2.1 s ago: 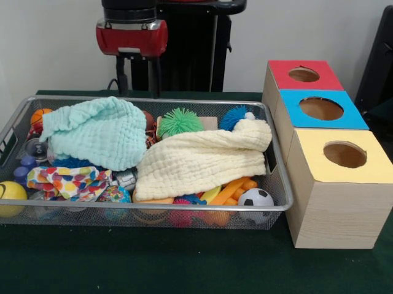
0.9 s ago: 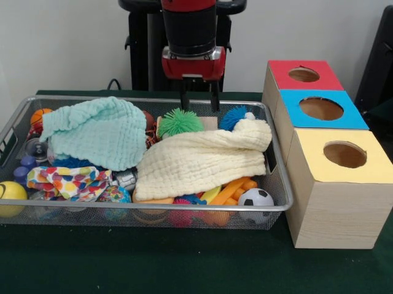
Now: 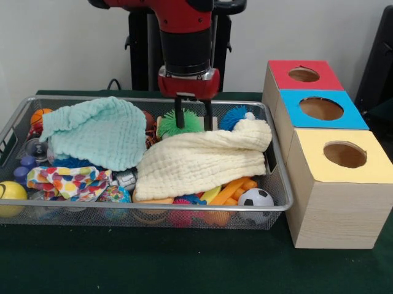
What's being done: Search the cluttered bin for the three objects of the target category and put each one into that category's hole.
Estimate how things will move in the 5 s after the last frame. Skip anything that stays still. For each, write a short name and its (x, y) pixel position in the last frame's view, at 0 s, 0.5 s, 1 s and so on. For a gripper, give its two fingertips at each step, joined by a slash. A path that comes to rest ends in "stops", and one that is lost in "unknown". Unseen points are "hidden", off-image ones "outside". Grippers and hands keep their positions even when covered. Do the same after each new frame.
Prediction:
cream cloth: (200, 160) (200, 160) (200, 160) (200, 160) (199, 161) (198, 164) (195, 166) (190, 165) (180, 153) (163, 134) (138, 122)
gripper: (203, 131)/(183, 129) (201, 117)/(180, 115) (213, 118)/(192, 115) (226, 131)/(205, 128) (223, 146)/(203, 143) (218, 158)/(198, 155) (210, 165)/(204, 164) (202, 162)/(202, 162) (188, 133)/(188, 133) (165, 108)/(165, 108) (131, 93)/(131, 93)

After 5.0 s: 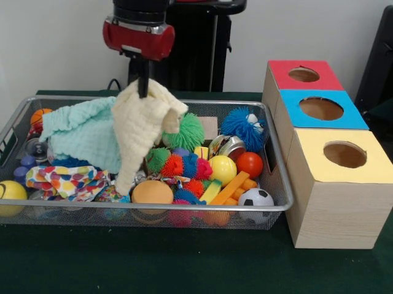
cream cloth: (143, 124) (97, 106) (52, 89) (59, 104) (66, 118) (65, 130) stops
gripper: (135, 96)/(135, 96) (90, 64)/(90, 64) (50, 58)/(50, 58) (53, 74)/(53, 74) (68, 91)/(64, 90) (83, 99)/(62, 93) (101, 97)/(80, 92) (141, 97)/(120, 93) (182, 104)/(160, 101) (204, 111)/(183, 109) (210, 111)/(191, 109)

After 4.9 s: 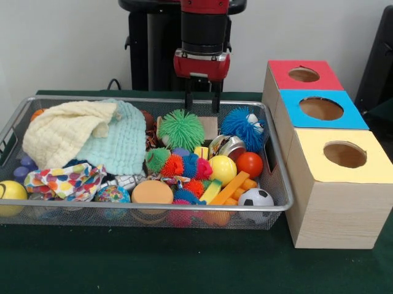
gripper: (211, 110)/(192, 108) (223, 106)/(205, 104) (227, 111)/(209, 108) (226, 111)/(209, 108) (228, 104)/(211, 100) (235, 98)/(216, 95) (231, 112)/(213, 108) (223, 128)/(205, 123) (214, 145)/(196, 140) (211, 162)/(192, 157) (199, 156)/(180, 151)

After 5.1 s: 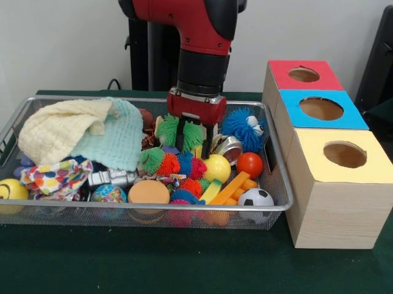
cream cloth: (60, 129) (60, 128) (59, 127) (57, 127) (54, 129) (51, 130) (49, 132) (49, 134) (50, 133) (44, 133) (34, 134)
mint green cloth: (99, 134) (98, 133) (94, 129) (94, 128) (99, 132) (99, 132) (99, 132) (99, 133) (99, 132) (94, 132) (83, 134)
green spiky ball: (180, 133) (172, 131) stops
gripper: (197, 155)/(177, 150) (160, 142)/(142, 135) (137, 119)/(118, 111) (130, 107)/(111, 99) (117, 112)/(97, 104) (111, 121)/(91, 114) (109, 131)/(88, 124) (104, 146)/(83, 139) (111, 136)/(89, 127) (95, 136)/(75, 126) (75, 144)/(55, 135)

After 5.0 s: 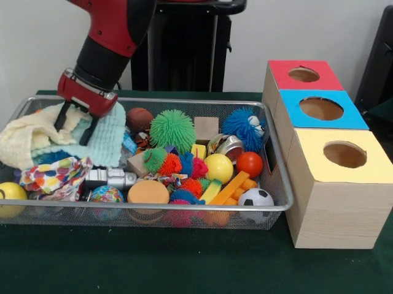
cream cloth: (34, 134) (34, 139) (33, 143) (43, 138) (71, 126) (110, 114) (157, 102) (192, 89) (203, 84) (190, 105) (182, 124)
mint green cloth: (84, 134) (81, 137) (78, 137) (86, 139) (103, 127) (148, 112) (204, 91) (239, 74) (245, 74) (230, 98) (226, 120)
gripper: (77, 143)/(57, 133) (70, 150)/(63, 147) (66, 152)/(66, 152) (81, 139)/(81, 139) (112, 112)/(112, 112) (155, 85)/(155, 85) (207, 55)/(207, 55) (238, 32)/(238, 32) (238, 33)/(238, 33) (207, 72)/(207, 72) (204, 104)/(204, 104)

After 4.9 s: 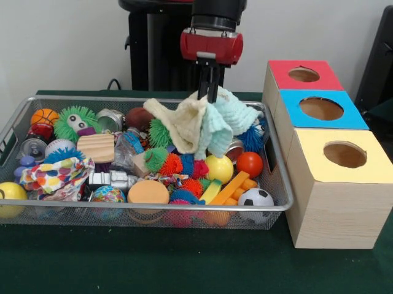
cream cloth: (181, 123) (183, 125) (185, 125) (190, 118) (191, 120) stops
mint green cloth: (225, 120) (228, 122) (229, 123) (228, 130) stops
gripper: (204, 99)/(204, 99) (205, 107)/(205, 107) (217, 110)/(197, 106) (202, 99)/(181, 96) (181, 83)/(161, 80) (177, 93)/(158, 91) (180, 102)/(160, 100) (171, 108)/(151, 107) (153, 111)/(132, 110) (149, 115)/(128, 114) (148, 119)/(129, 118)

